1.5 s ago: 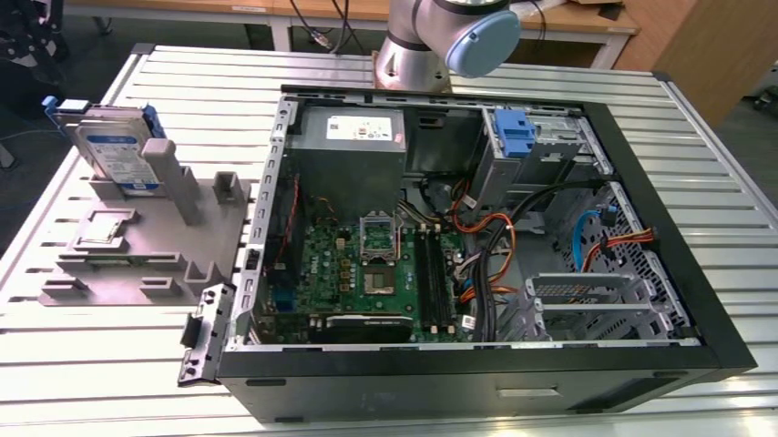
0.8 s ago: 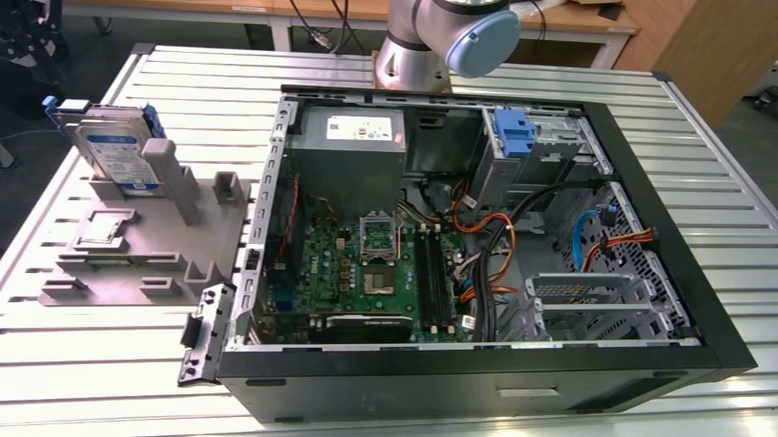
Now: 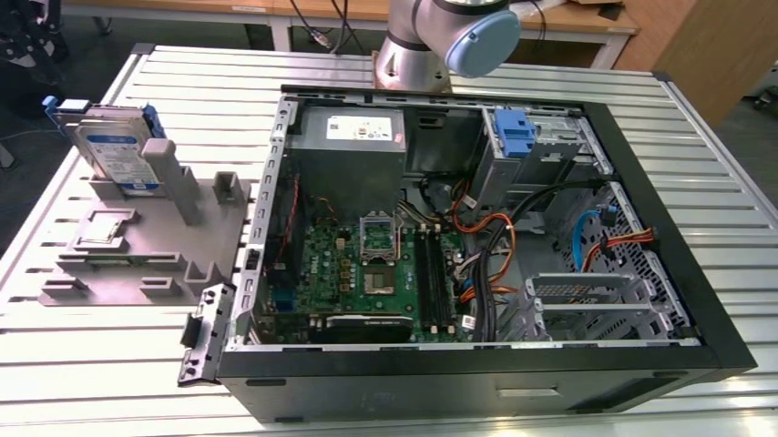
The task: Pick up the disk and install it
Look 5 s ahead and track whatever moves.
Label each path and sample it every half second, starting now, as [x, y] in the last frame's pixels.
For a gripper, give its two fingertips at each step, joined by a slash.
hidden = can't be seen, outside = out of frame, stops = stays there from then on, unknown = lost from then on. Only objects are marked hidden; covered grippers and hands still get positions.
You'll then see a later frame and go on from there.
gripper: [54, 82]/[54, 82] [53, 82]/[53, 82] [53, 82]/[53, 82] [54, 85]/[54, 85] [58, 85]/[54, 89] [67, 81]/[52, 99] [73, 79]/[50, 106] [78, 82]/[52, 112] [78, 87]/[52, 117] [80, 90]/[55, 120] [84, 96]/[60, 126]

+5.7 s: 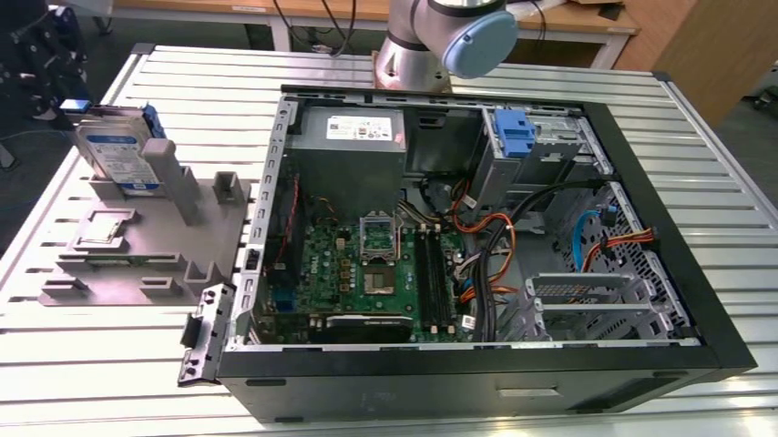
gripper: [88, 102]/[66, 131] [88, 107]/[69, 132] [89, 107]/[71, 133] [90, 108]/[73, 134] [92, 109]/[75, 134] [92, 113]/[78, 135] [93, 115]/[79, 137] stops

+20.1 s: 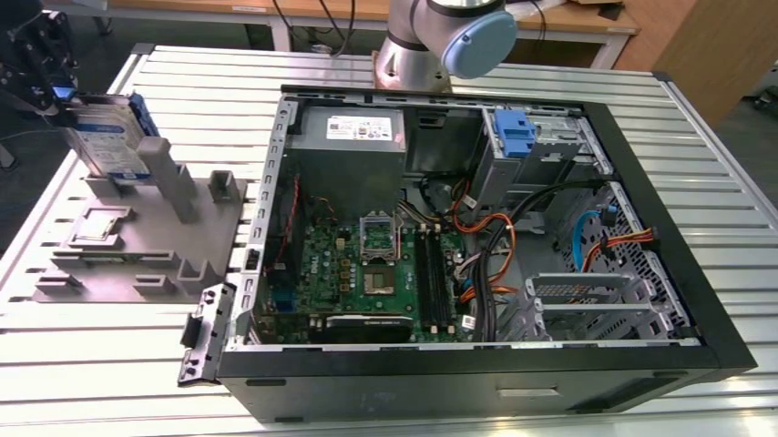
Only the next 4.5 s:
hard disk in blue caddy: [106, 137] [104, 132] [103, 129] [101, 127] [100, 125] [99, 123] [98, 121] stops
gripper: [78, 111]/[68, 125] [75, 106]/[65, 120] [71, 100]/[61, 115] [70, 98]/[59, 113] [69, 97]/[59, 112] [68, 95]/[57, 109] [66, 92]/[55, 107] stops

